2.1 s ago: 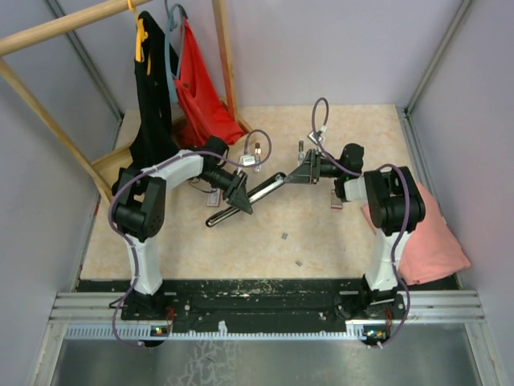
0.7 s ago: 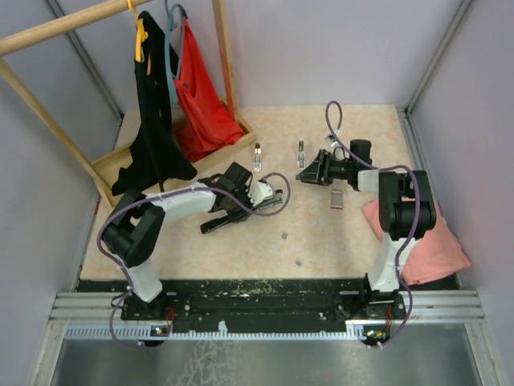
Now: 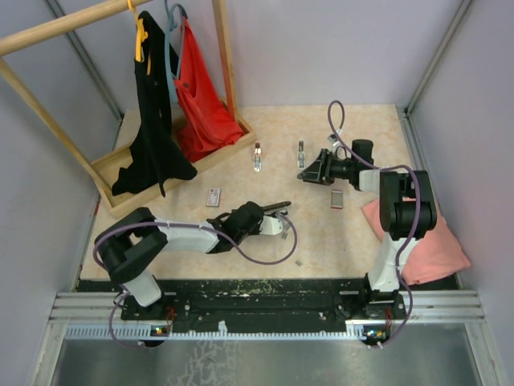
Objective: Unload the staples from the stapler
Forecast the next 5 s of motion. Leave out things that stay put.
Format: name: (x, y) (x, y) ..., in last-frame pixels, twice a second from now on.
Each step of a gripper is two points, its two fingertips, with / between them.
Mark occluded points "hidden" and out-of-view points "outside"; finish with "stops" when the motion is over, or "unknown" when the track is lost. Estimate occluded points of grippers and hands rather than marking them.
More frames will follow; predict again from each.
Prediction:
long black stapler: (249, 213) (246, 208) (246, 207) (248, 205) (251, 206) (251, 207) (251, 210) (252, 214) (252, 214) (254, 217) (263, 214)
left gripper: (251, 219)/(247, 207) (247, 214)/(244, 202) (246, 216)/(241, 203) (251, 217)/(244, 203) (254, 221)/(247, 206) (254, 223)/(248, 207) (251, 224)/(248, 209) (246, 224)/(247, 210) (245, 224)/(247, 210) (243, 224)/(249, 210) (235, 222)/(249, 210)
right gripper: (297, 175)/(300, 179) (297, 173)/(300, 176) (298, 165)/(301, 169) (306, 154)/(300, 167) (297, 167)/(297, 192) (278, 184)/(288, 222) (265, 195)/(278, 237) (256, 205)/(268, 243) (255, 210)/(263, 236) (256, 212)/(263, 237) (264, 208)/(271, 228)

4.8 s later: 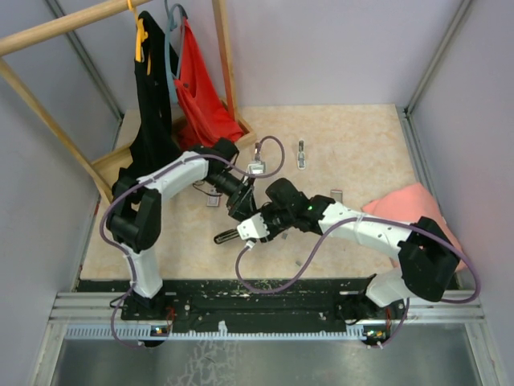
long black stapler: (256, 224) (277, 196) (298, 169) (322, 146) (351, 144) (354, 150) (353, 153) (351, 154) stops
left gripper: (240, 223)/(253, 211) (226, 221)/(241, 208) (212, 219)/(229, 204) (200, 218)/(219, 201) stops
right gripper: (257, 216)/(264, 239) (277, 194)/(285, 207) (297, 172)/(305, 176) (320, 152)/(328, 150) (347, 148)/(355, 146) (349, 153)/(358, 151) (348, 155)/(358, 153) (346, 156)/(356, 154) stops

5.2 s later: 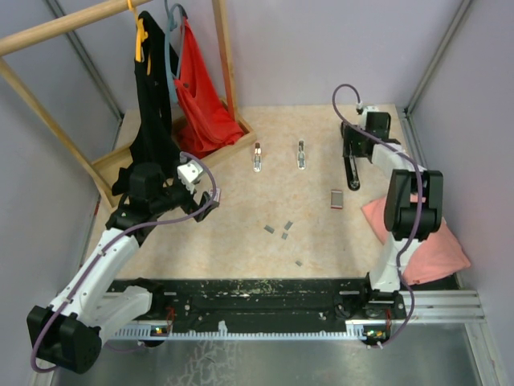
open staple box tray: (337, 199) (337, 199) (337, 199) (337, 199) (334, 200) (331, 202) (331, 203) (331, 203) (331, 203) (331, 203) (325, 199)
right gripper: (343, 152)/(361, 151) (339, 179)/(357, 178) (329, 197)/(348, 195) (326, 202)/(344, 199) (317, 204)/(334, 200) (313, 205)/(330, 197) (317, 204)/(334, 195) (323, 202)/(342, 215) (323, 203)/(343, 217) (323, 204)/(343, 218) (319, 198)/(337, 212)

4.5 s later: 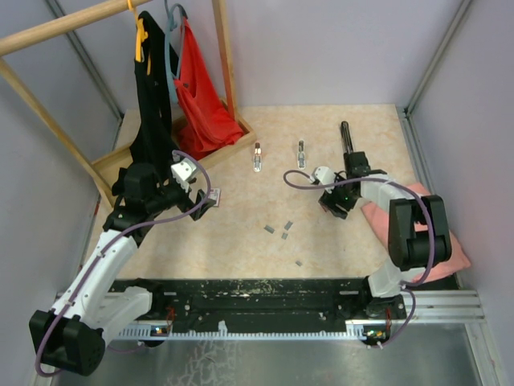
open staple box tray: (331, 203) (325, 199) (320, 195) (316, 192) stops
left gripper: (195, 220)/(215, 201) (195, 220)/(215, 201) (195, 220)/(215, 201) (195, 219)/(215, 201) (197, 214)/(216, 198) (202, 202)/(221, 189) (203, 196)/(221, 184) (200, 201)/(216, 186) (196, 205)/(211, 188) (193, 209)/(206, 190) (193, 206)/(202, 186)
right gripper: (323, 204)/(343, 218) (318, 198)/(337, 211) (314, 193)/(331, 206) (310, 190)/(329, 206) (314, 185)/(335, 204) (319, 190)/(340, 211) (321, 192)/(341, 213) (320, 188)/(337, 210) (319, 185)/(333, 206) (318, 182)/(329, 203) (318, 182)/(329, 203)

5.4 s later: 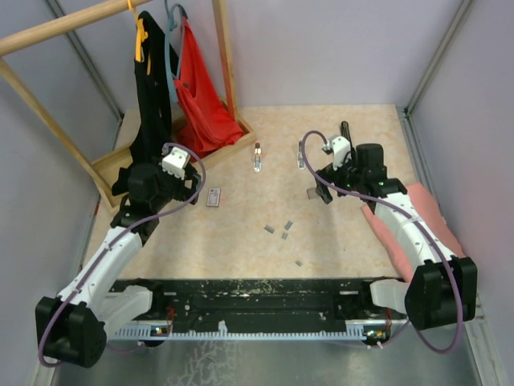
right gripper: (317, 182)/(328, 203) (309, 191)/(322, 209) (295, 207)/(313, 219) (288, 205)/(304, 223) (286, 190)/(296, 223) (285, 188)/(294, 225) (284, 193)/(295, 230) (283, 196)/(295, 232) (283, 197)/(295, 232) (282, 200)/(293, 233) (279, 206)/(291, 233)

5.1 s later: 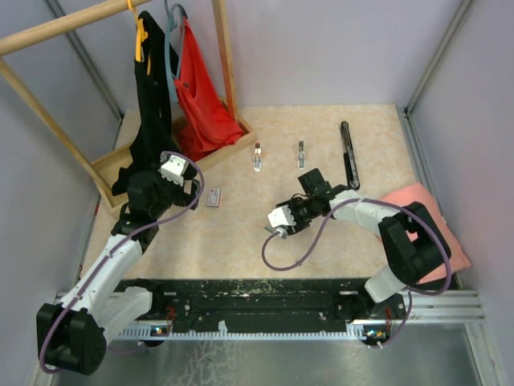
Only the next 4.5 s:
right gripper: (279, 207)/(290, 233) (279, 212)/(288, 232) (280, 216)/(287, 231) (281, 219)/(287, 230) (282, 221)/(287, 229) (283, 221)/(287, 228) (283, 221)/(286, 227) (282, 219)/(284, 225) (281, 216)/(282, 221) (280, 213)/(281, 219)

